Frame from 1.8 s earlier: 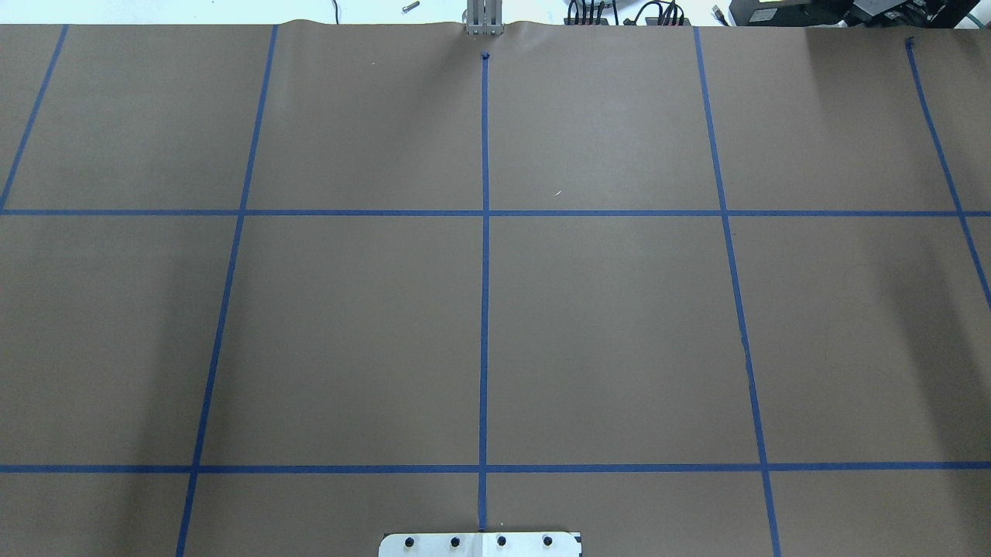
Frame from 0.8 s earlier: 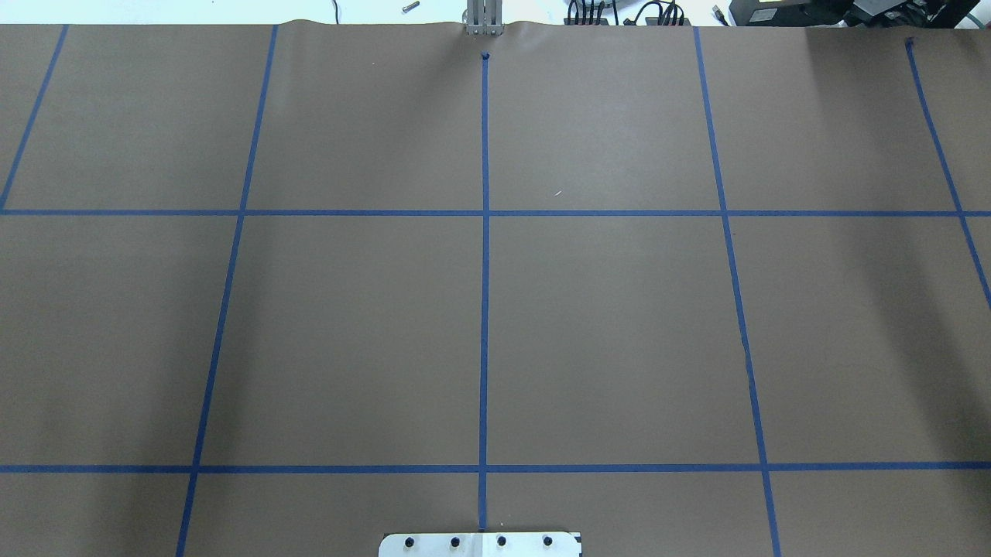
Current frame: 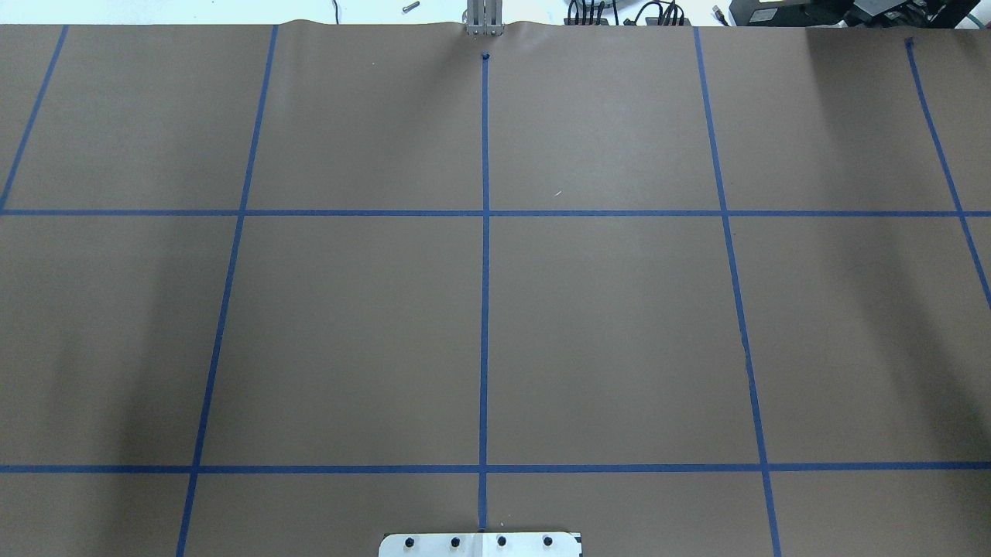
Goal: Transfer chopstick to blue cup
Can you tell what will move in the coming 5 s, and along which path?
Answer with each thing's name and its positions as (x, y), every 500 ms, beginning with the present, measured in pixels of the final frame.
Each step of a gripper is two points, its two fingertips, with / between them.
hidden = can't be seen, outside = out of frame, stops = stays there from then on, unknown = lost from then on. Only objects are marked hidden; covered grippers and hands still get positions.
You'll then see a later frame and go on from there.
blue cup: hidden hidden hidden hidden hidden hidden hidden (161, 162) (364, 216) (440, 252) (492, 281)
left gripper: outside outside outside outside outside outside outside (134, 161)/(127, 153) (345, 219)/(337, 216) (429, 252)/(419, 250) (486, 278)/(473, 277)

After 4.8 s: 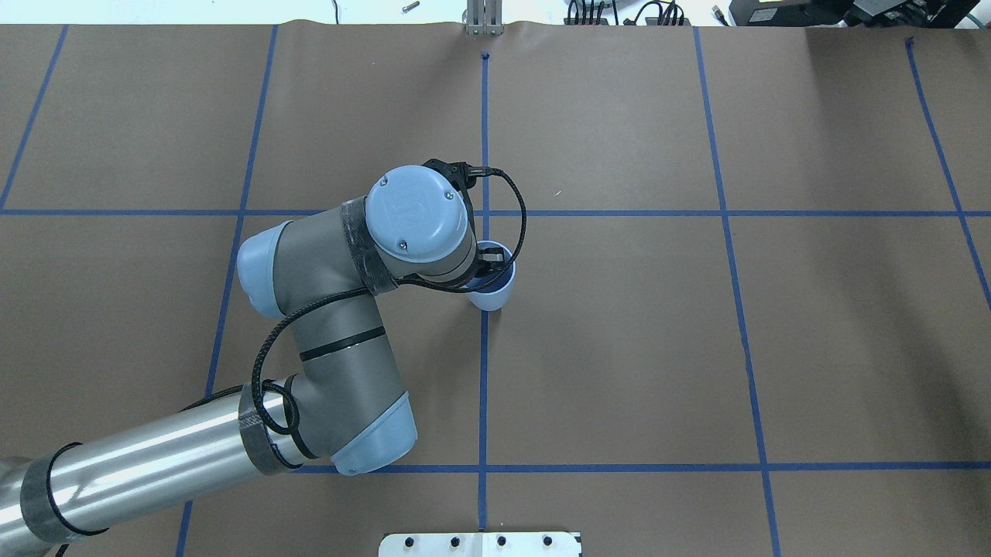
left gripper: (485, 274)/(472, 272) (488, 288)/(475, 286) (495, 285)/(468, 282) (483, 251)/(434, 244) (373, 187)/(327, 175) (141, 121)/(118, 104) outside outside outside outside outside

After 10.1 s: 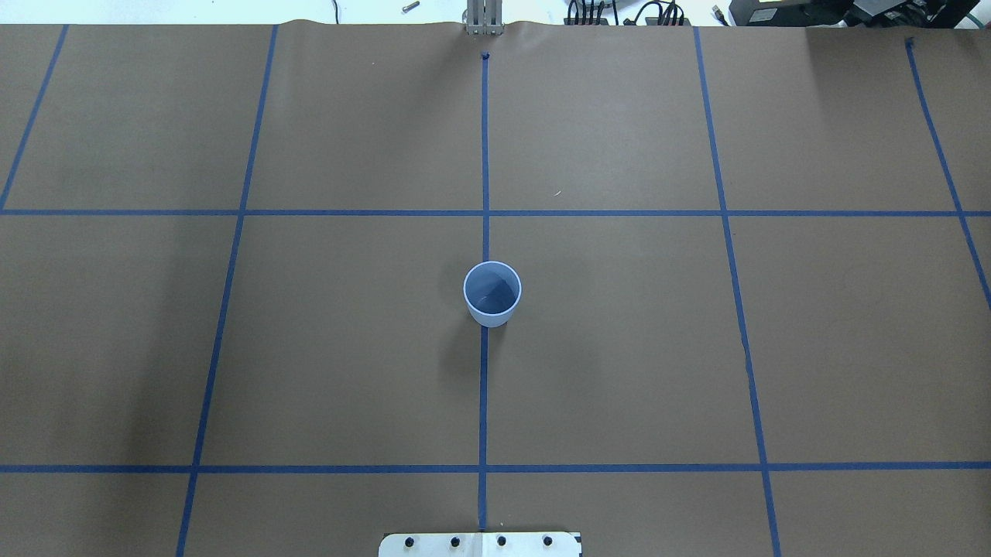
pink chopstick: hidden hidden hidden (960, 97) (832, 76) (657, 129) (542, 206) (504, 239) (495, 255) (493, 267) (490, 263)
right gripper: outside outside outside outside outside (680, 61)/(690, 60) (547, 143)/(557, 143) (500, 183)/(511, 183) (488, 208)/(499, 208) (485, 230)/(495, 230) (472, 238)/(507, 238)

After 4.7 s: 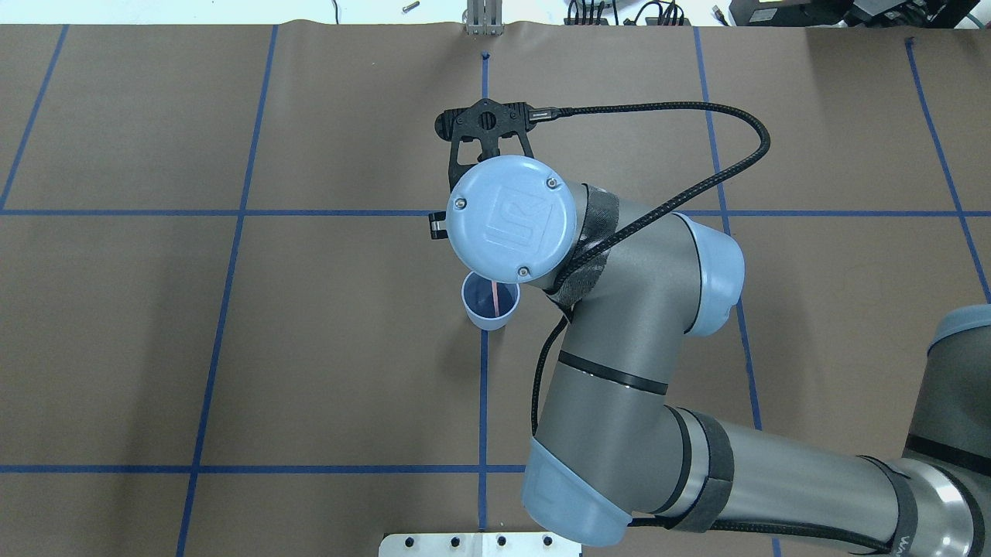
right gripper: (485, 235)/(495, 235) (464, 241)/(515, 241) (460, 208)/(523, 208) (532, 141)/(586, 135) (684, 120)/(718, 101) (837, 151)/(864, 129) (967, 209)/(980, 197) outside outside outside outside

